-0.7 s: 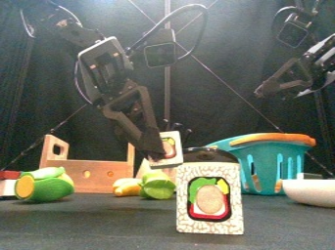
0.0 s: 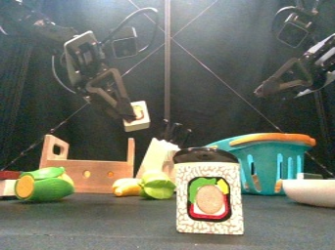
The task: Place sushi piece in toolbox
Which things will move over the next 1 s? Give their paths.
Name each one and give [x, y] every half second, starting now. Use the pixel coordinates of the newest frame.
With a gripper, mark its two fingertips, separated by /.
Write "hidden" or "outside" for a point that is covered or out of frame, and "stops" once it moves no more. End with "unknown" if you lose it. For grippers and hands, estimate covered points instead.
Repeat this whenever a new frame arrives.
small white sushi piece: [136, 116] [110, 101] [114, 134]
left gripper: [135, 119]/[131, 122] [111, 103]/[108, 105] [116, 136]/[112, 137]

